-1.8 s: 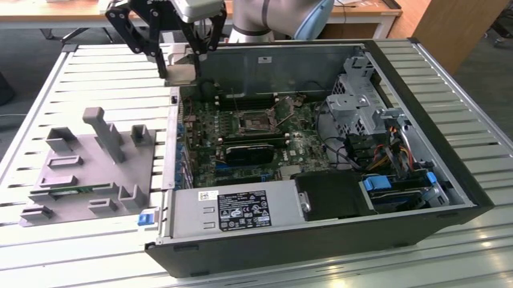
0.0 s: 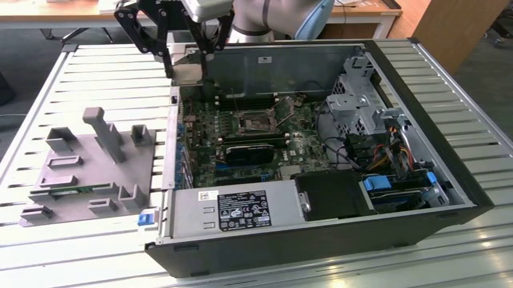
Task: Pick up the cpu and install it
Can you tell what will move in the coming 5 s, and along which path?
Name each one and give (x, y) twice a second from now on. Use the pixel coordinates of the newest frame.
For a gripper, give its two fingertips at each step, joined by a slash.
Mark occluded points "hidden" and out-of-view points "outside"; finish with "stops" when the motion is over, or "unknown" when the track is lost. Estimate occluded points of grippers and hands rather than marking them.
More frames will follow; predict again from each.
square silver CPU: (188, 74) (189, 74) (191, 74) (194, 74) (196, 74) (198, 74) (199, 74) (201, 74) (203, 74) stops
gripper: (204, 88)/(176, 89) (206, 88)/(177, 89) (208, 87)/(179, 89) (210, 87)/(181, 89) (212, 87)/(183, 89) (213, 87)/(185, 89) (215, 87)/(187, 89) (217, 87)/(188, 88) (219, 87)/(190, 88) (221, 86)/(193, 88) (223, 86)/(195, 88)

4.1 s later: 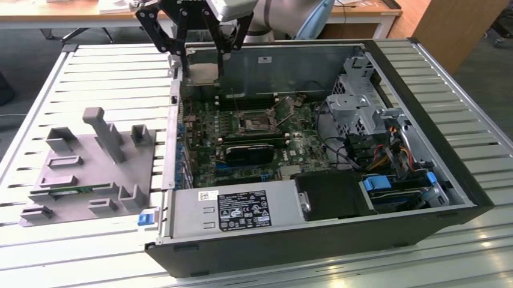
square silver CPU: (204, 74) (205, 74) (207, 74) (209, 74) (211, 74) (213, 74) (215, 73) (218, 73) (221, 72) (224, 72) (227, 71)
gripper: (219, 87)/(191, 88) (221, 86)/(193, 88) (223, 86)/(195, 88) (225, 86)/(197, 88) (227, 86)/(199, 88) (228, 86)/(200, 88) (231, 86)/(203, 87) (234, 85)/(206, 87) (237, 84)/(209, 86) (240, 84)/(212, 86) (242, 84)/(214, 85)

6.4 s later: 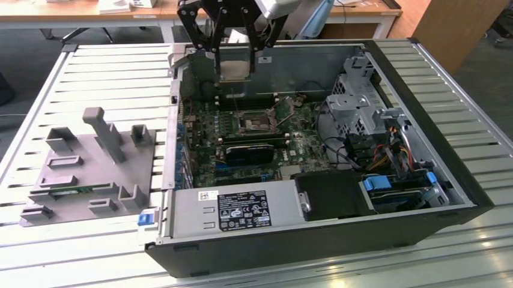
square silver CPU: (235, 70) (239, 68) (243, 65) (248, 61) (252, 58) (254, 54) (258, 53) (263, 53) (268, 52) stops
gripper: (249, 82)/(222, 84) (253, 80)/(226, 82) (257, 76)/(230, 78) (261, 73)/(235, 74) (262, 68)/(237, 70) (265, 65)/(240, 66) (269, 63)/(244, 64) (275, 62)/(251, 63) (278, 62)/(254, 63) stops

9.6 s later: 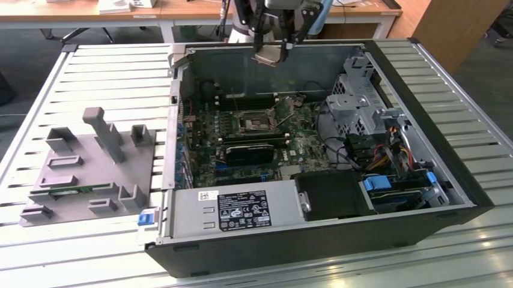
gripper: (280, 70)/(259, 61) (280, 71)/(260, 62) (280, 72)/(261, 62) (279, 73)/(261, 62) (278, 74)/(262, 62) (278, 75)/(262, 63) (277, 76)/(262, 63) (276, 77)/(263, 63) (275, 77)/(263, 64) (273, 78)/(262, 64) (270, 79)/(260, 65)

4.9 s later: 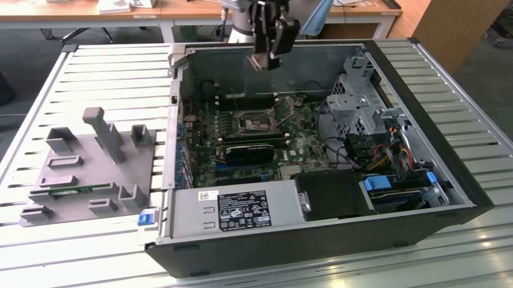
square silver CPU: (264, 61) (263, 63) (262, 65) (263, 66) (263, 68) (263, 71) (263, 74) (263, 77) (264, 80) (264, 83) (264, 85)
gripper: (270, 79)/(260, 65) (268, 81)/(259, 67) (268, 83)/(259, 69) (267, 85)/(260, 70) (266, 87)/(261, 72) (267, 89)/(262, 74) (267, 92)/(262, 77) (267, 95)/(262, 80) (267, 98)/(262, 84) stops

